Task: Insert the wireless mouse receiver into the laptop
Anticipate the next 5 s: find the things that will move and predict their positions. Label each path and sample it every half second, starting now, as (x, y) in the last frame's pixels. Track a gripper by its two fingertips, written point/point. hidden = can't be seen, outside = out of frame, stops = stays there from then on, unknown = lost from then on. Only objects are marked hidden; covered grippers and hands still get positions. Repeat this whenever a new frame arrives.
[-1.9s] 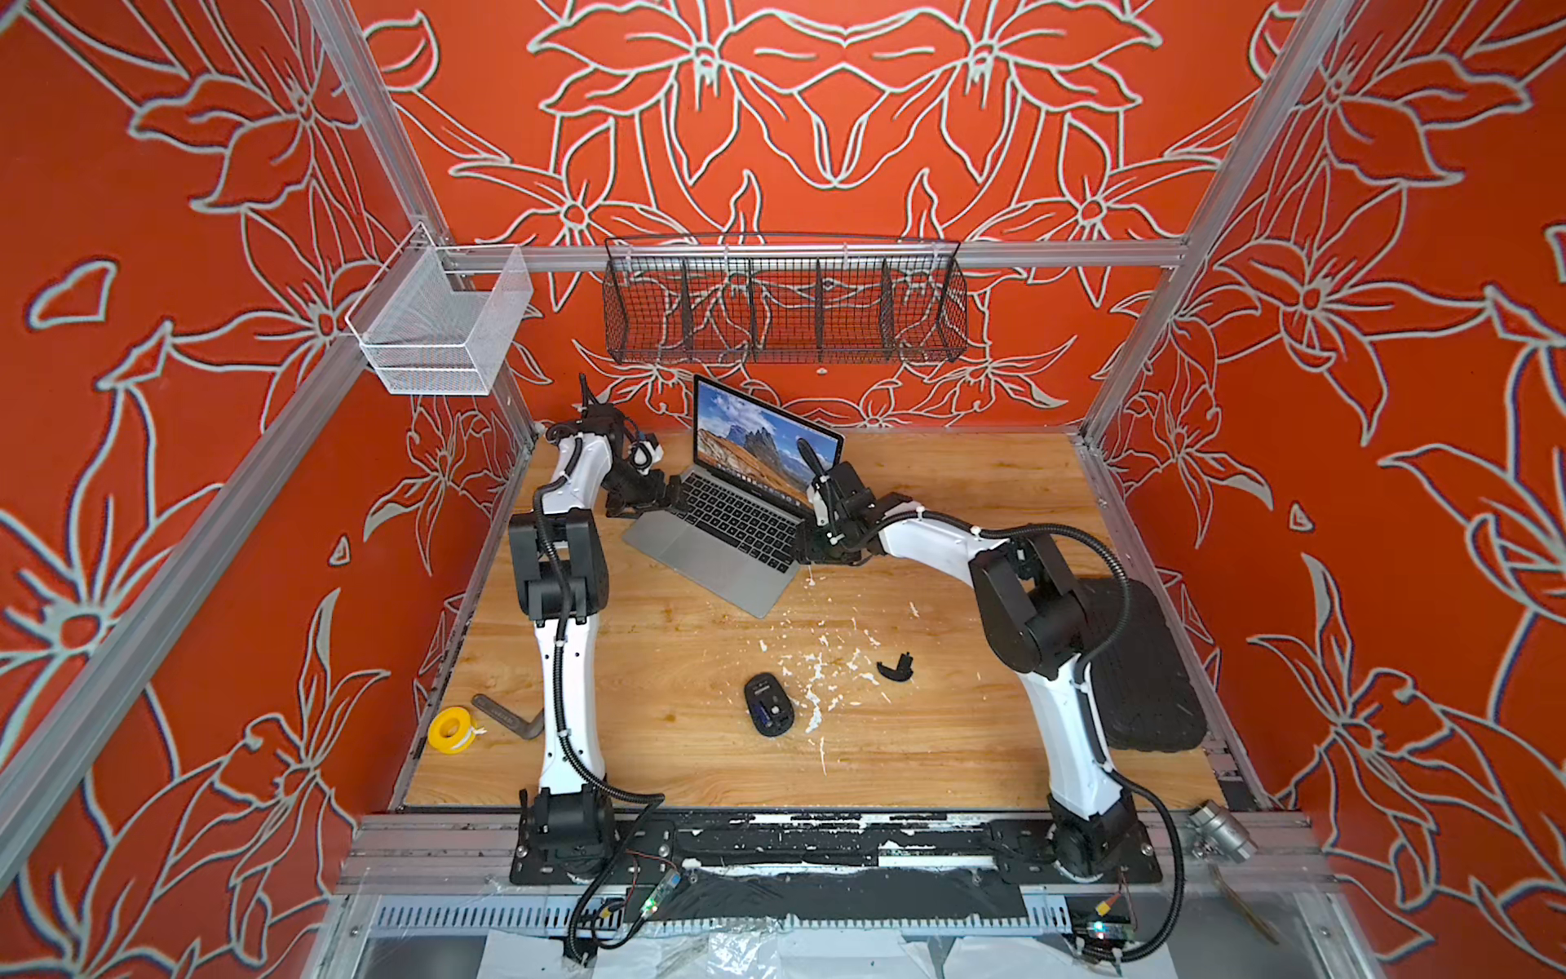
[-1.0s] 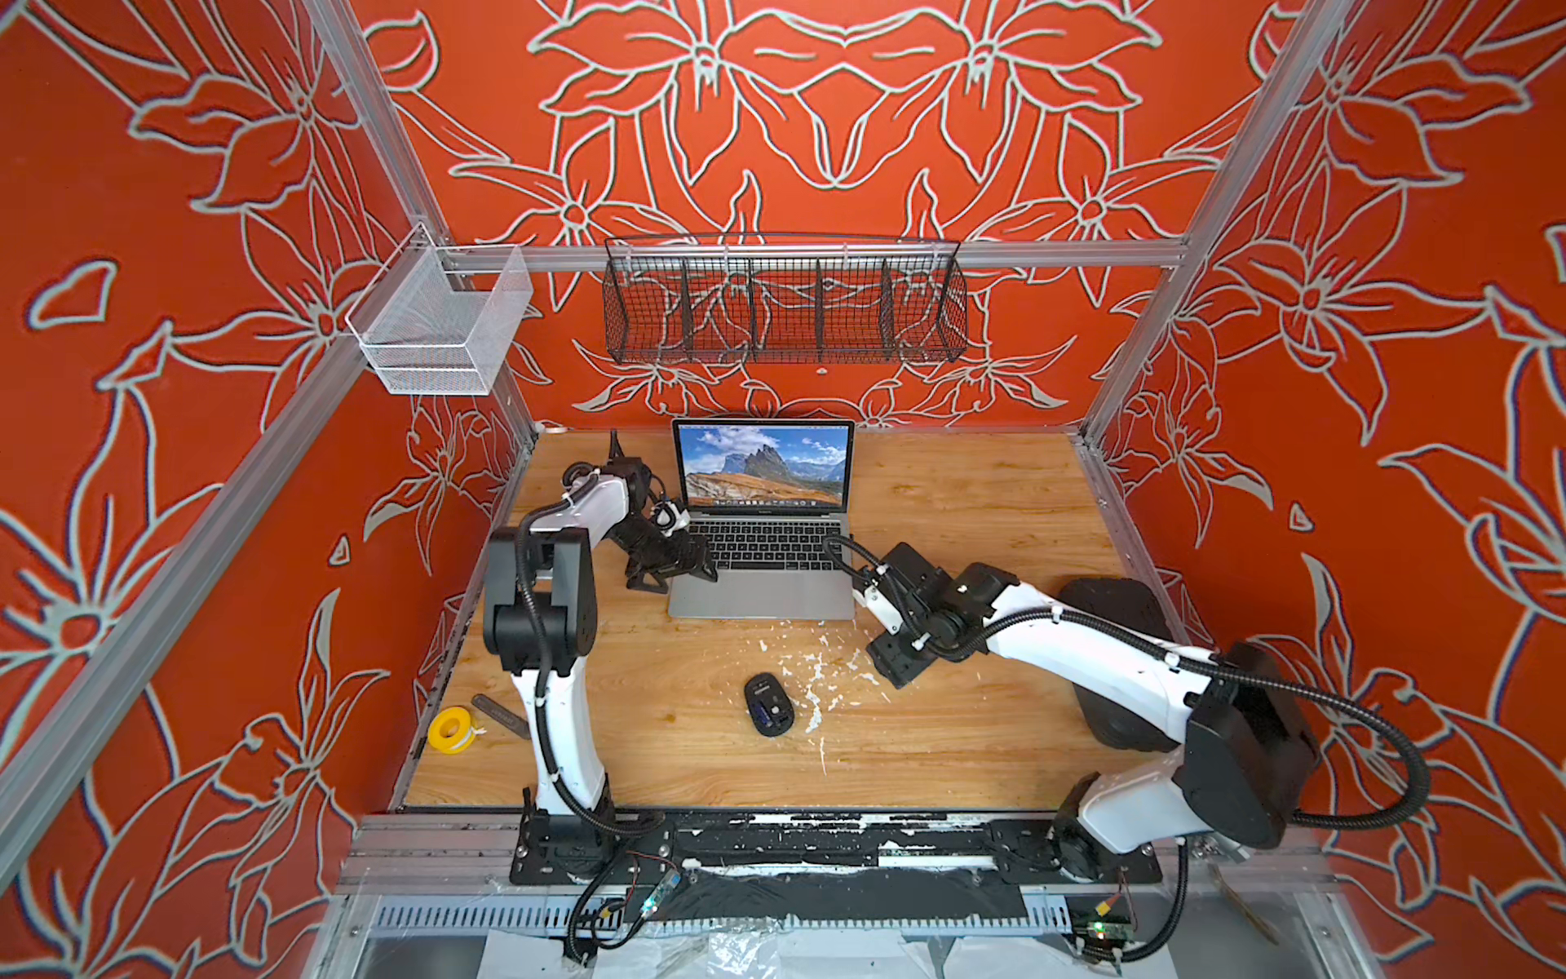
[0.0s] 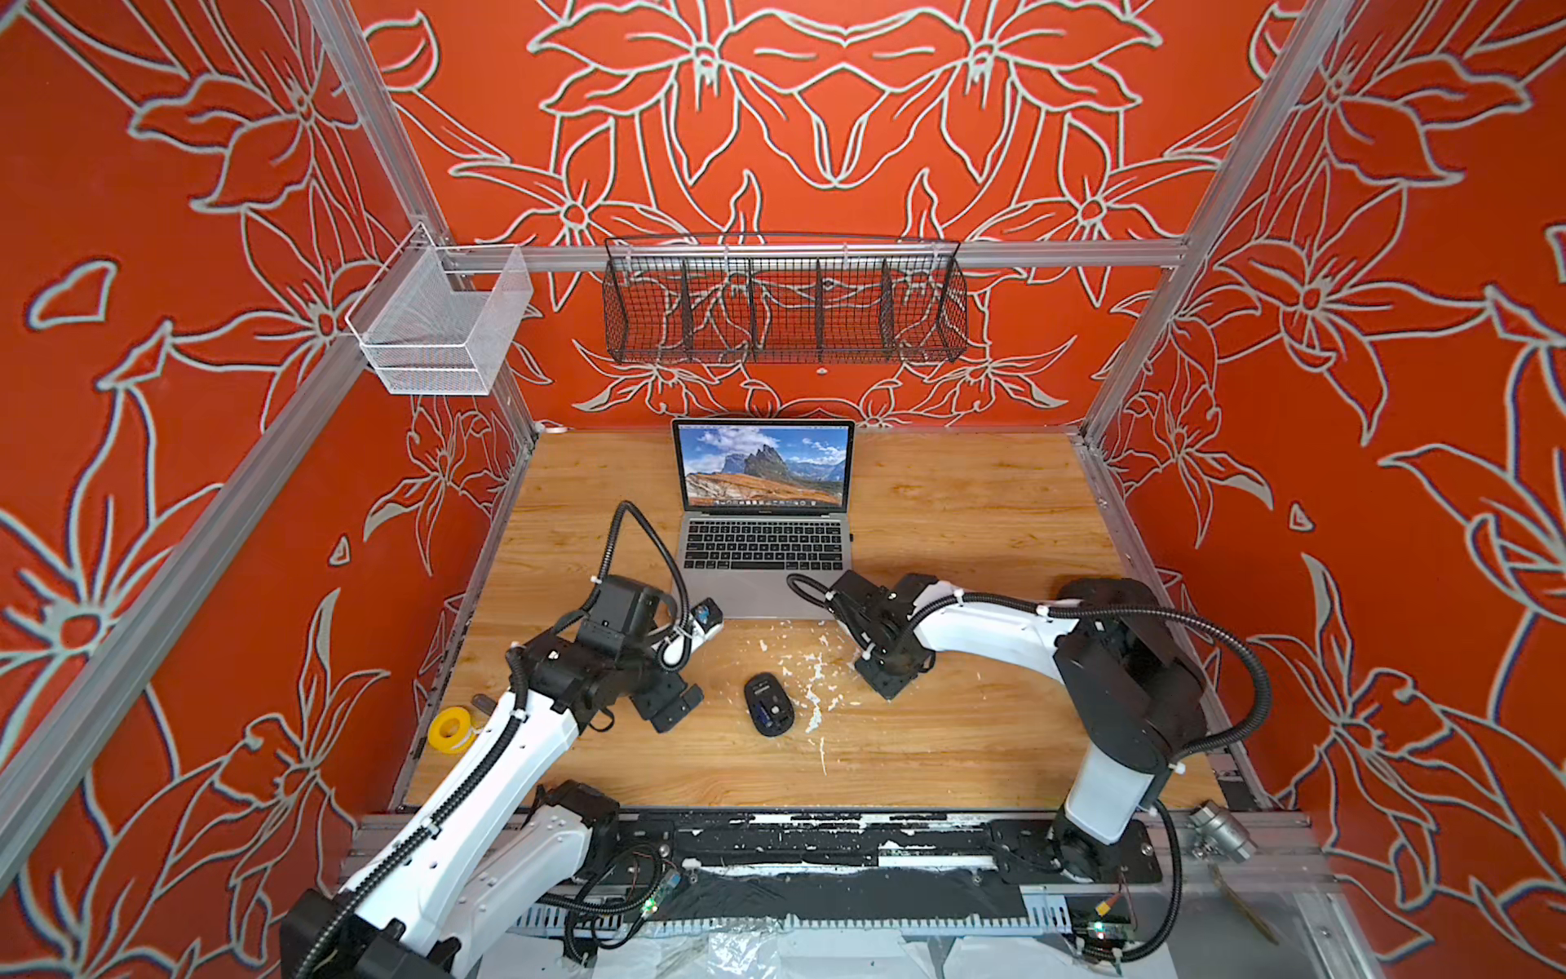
black wireless mouse: (768, 705) (769, 705) (776, 702) (778, 694) (797, 692) (839, 708) (864, 705) stops
robot's left gripper: (660, 640)/(697, 695) (714, 672)/(722, 737) (757, 658)/(756, 719) (771, 663)/(770, 712) (786, 676)/(788, 711) (831, 692)/(845, 727) (855, 691)/(866, 727) stops

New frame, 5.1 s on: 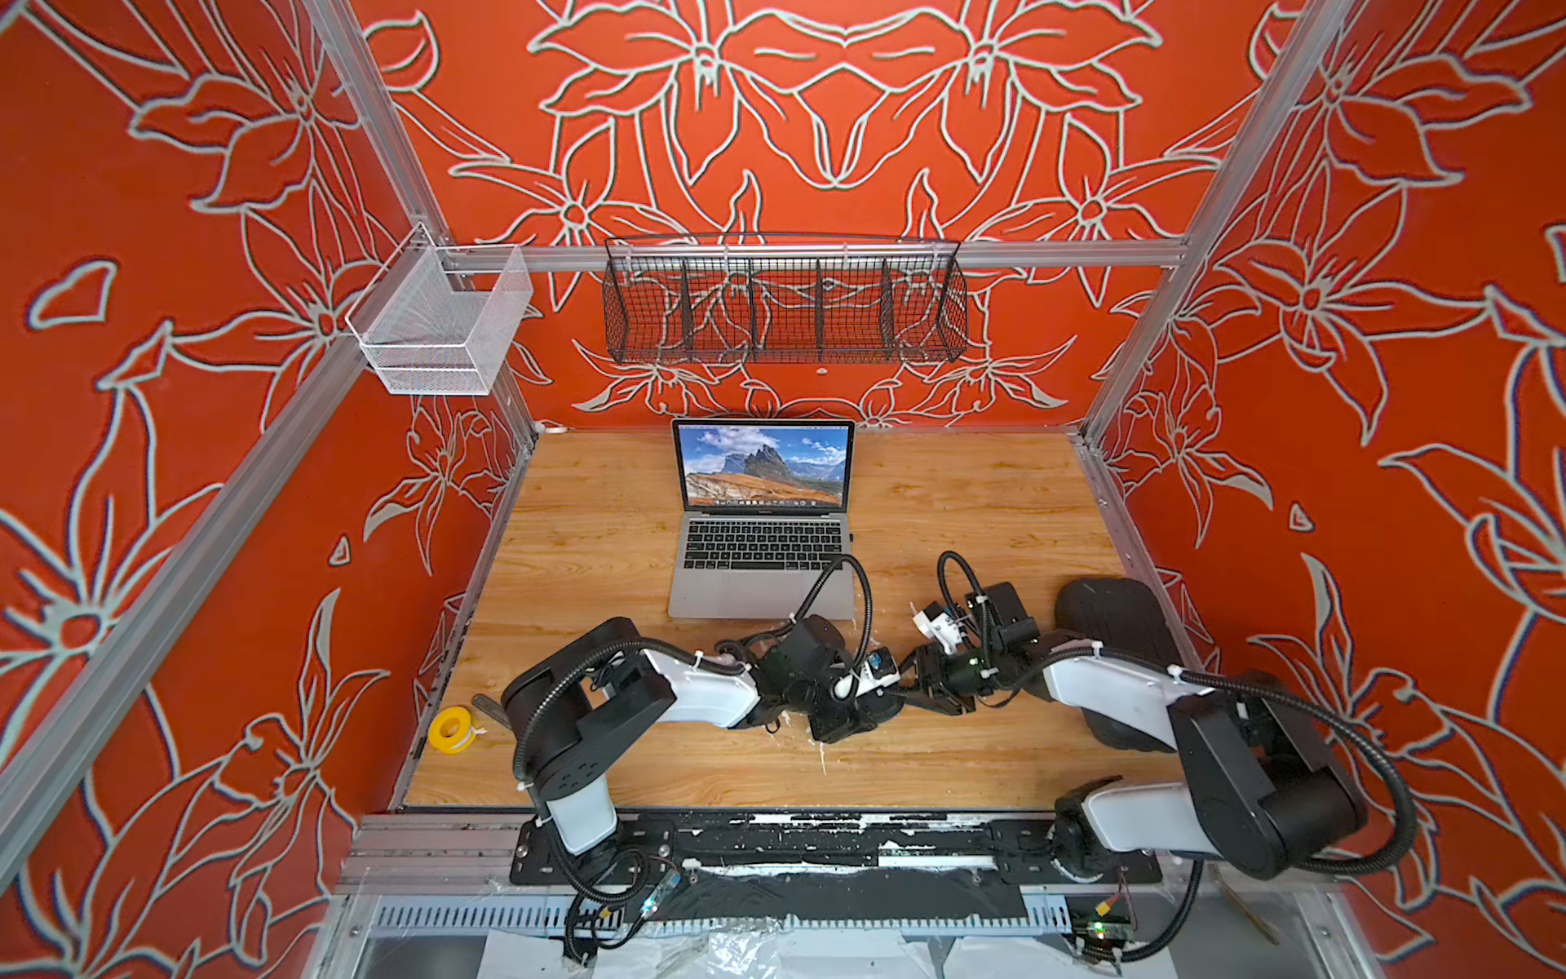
black wireless mouse: (866, 707) (869, 707) (871, 705) (871, 705) (873, 705) (874, 705) (876, 704) (873, 702) (869, 684) (863, 646) (858, 645)
robot's left gripper: (859, 692)/(870, 728) (859, 692)/(870, 728) (861, 690)/(871, 727) (862, 690)/(871, 727) (862, 690)/(872, 727) (864, 689)/(874, 725) (864, 689)/(874, 725) (861, 688)/(871, 724) (843, 682)/(859, 712) (866, 637)/(882, 658) (874, 631)/(889, 647)
robot's right gripper: (884, 687)/(901, 699) (887, 692)/(909, 703) (900, 688)/(907, 691) (896, 690)/(902, 693) (889, 694)/(894, 697) (900, 692)/(909, 695) (899, 695)/(907, 699) (895, 694)/(903, 697) (895, 654)/(930, 659) (891, 610)/(894, 605) (883, 621)/(872, 613)

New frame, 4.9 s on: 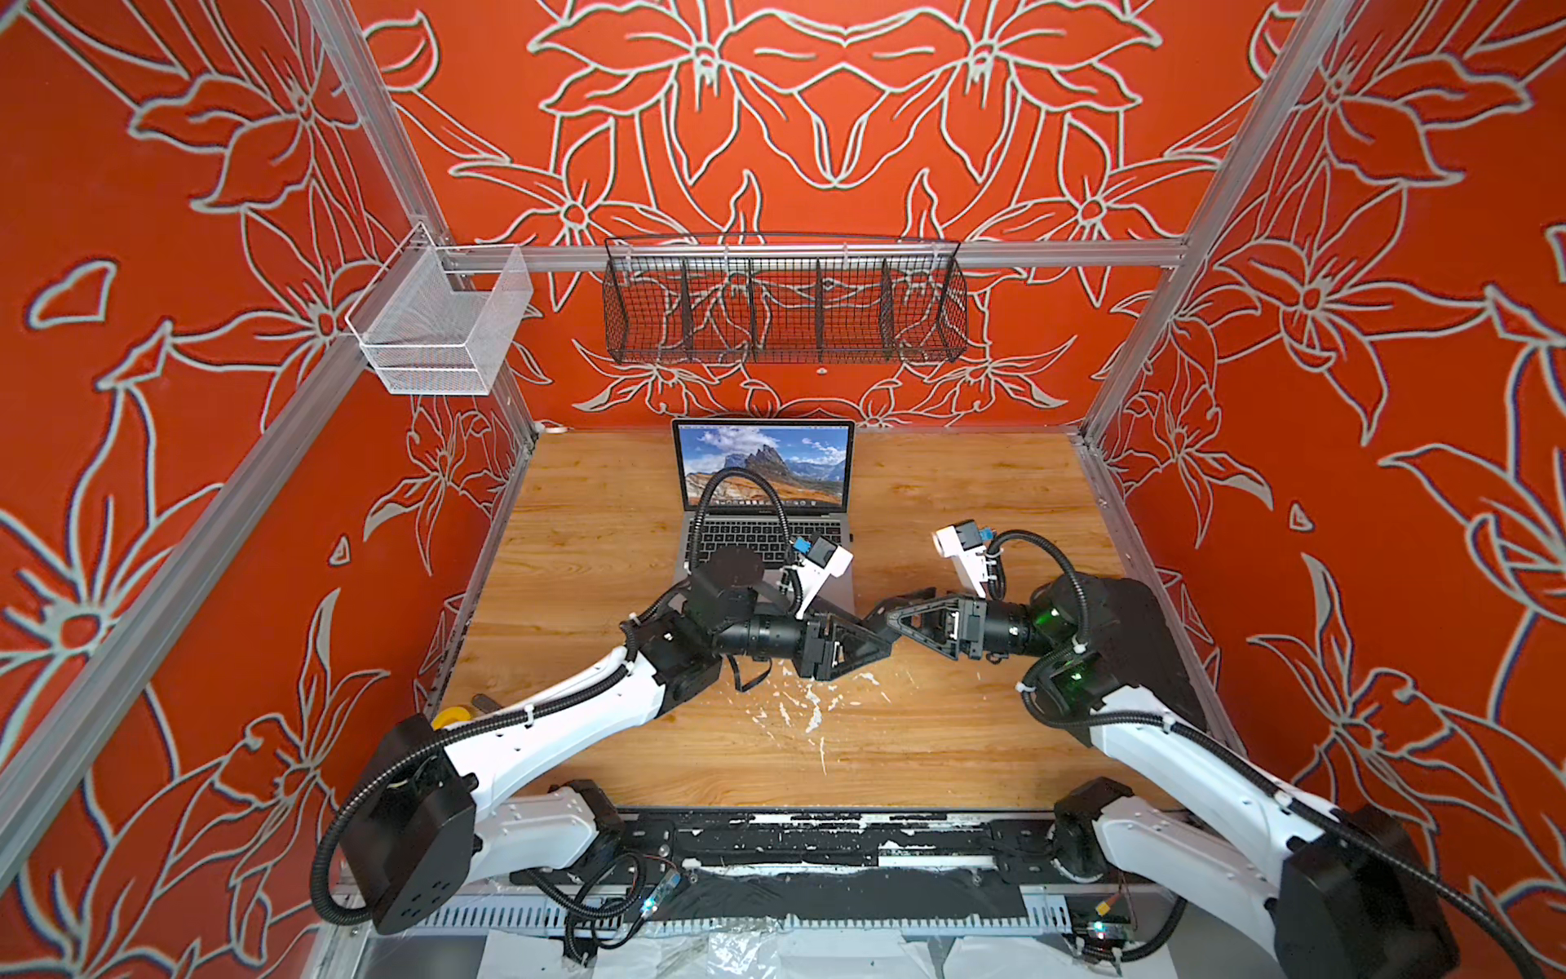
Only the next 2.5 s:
black wireless mouse: (859, 644) (856, 649) (909, 633) (908, 615) stops
robot's left gripper: (872, 632)/(888, 648) (861, 624)/(888, 651) (658, 571)/(718, 571) (606, 586)/(666, 581) (621, 593)/(676, 594) (607, 586)/(664, 583)
robot's right gripper: (886, 619)/(874, 610) (872, 617)/(872, 612) (895, 618)/(929, 620) (907, 592)/(965, 588) (987, 606)/(1048, 604) (986, 573)/(1044, 573)

